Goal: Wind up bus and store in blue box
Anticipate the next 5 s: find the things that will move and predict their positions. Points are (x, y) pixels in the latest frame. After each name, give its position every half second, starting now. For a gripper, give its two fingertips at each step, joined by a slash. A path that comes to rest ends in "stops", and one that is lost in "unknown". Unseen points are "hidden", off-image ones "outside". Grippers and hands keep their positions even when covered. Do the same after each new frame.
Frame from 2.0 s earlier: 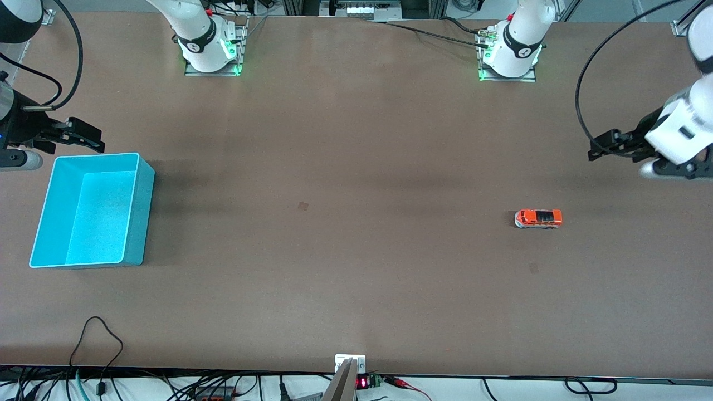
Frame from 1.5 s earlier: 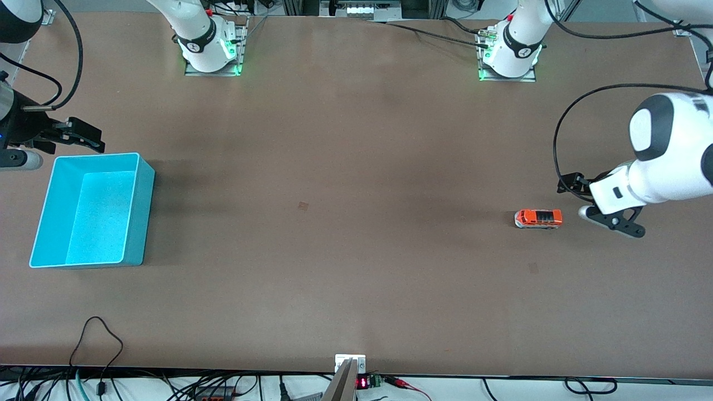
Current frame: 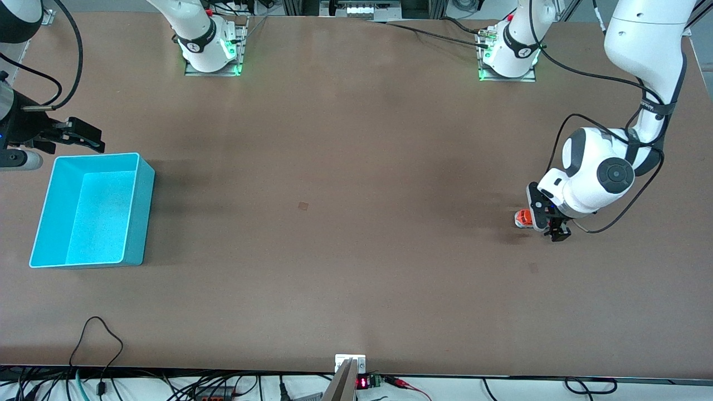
orange toy bus: (538, 218) (538, 218) (538, 218) (538, 219) (539, 221) (539, 221) (550, 221) (571, 222) (585, 222) (580, 217) (535, 214)
robot's left gripper: (540, 204)/(547, 233) (538, 207)/(543, 230) (534, 209)/(538, 229) (535, 210)/(538, 229) (536, 212)/(539, 228) (536, 212)/(539, 228) (545, 213)/(548, 228) (568, 214)/(570, 230) (584, 214)/(587, 230) (580, 198)/(582, 224) (600, 191)/(601, 223)

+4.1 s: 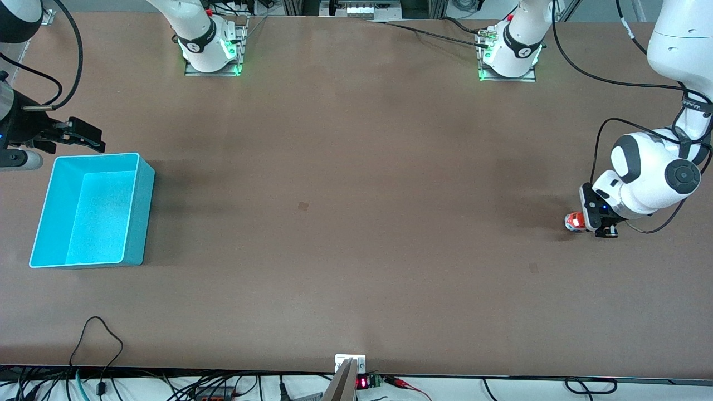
orange toy bus: (587, 222) (578, 216) (526, 214) (438, 212) (342, 209) (234, 206) (179, 205) (172, 205) stops
robot's left gripper: (585, 214)/(588, 230) (582, 197)/(584, 225) (602, 193)/(603, 226) (571, 201)/(576, 235) (540, 203)/(555, 236) (544, 218)/(573, 243) (577, 228)/(615, 235) (610, 208)/(650, 207) (613, 189)/(654, 187) (605, 178)/(645, 177) (602, 174)/(642, 173)
robot's right gripper: (57, 150)/(101, 148) (57, 150)/(101, 148) (57, 150)/(101, 148) (58, 149)/(103, 148) (88, 141)/(130, 137) (98, 138)/(140, 132) (100, 128)/(141, 123) (105, 129)/(146, 123) (127, 161)/(164, 149) (150, 190)/(173, 164) (160, 201)/(170, 172)

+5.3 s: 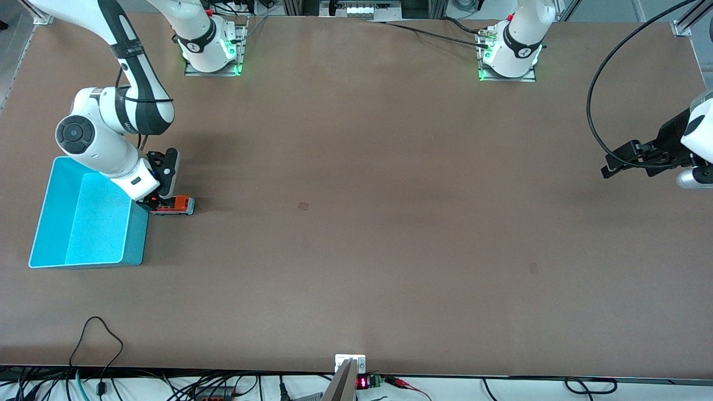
orange toy bus: (172, 205) (172, 205) (172, 205) (172, 205) (170, 206) (171, 206) (174, 206) (116, 198) (92, 195) (97, 198) (99, 199)
robot's right gripper: (162, 204)/(169, 175) (162, 212)/(167, 184) (164, 217)/(169, 189) (167, 217)/(172, 192) (167, 213)/(171, 199) (179, 223)/(189, 210) (165, 206)/(181, 198) (105, 200)/(124, 196) (82, 198)/(101, 196) (87, 202)/(105, 200) (83, 202)/(111, 199)

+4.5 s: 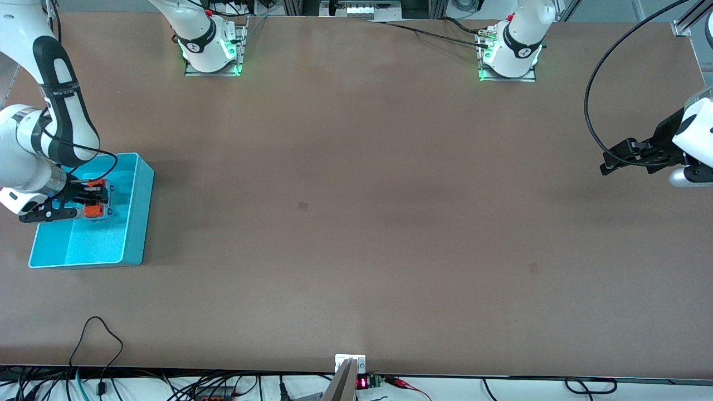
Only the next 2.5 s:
robot's right gripper: (88, 202)/(105, 200) (82, 202)/(111, 199) (54, 204)/(89, 200) (32, 189)/(74, 181) (44, 163)/(88, 156) (58, 152)/(103, 147)

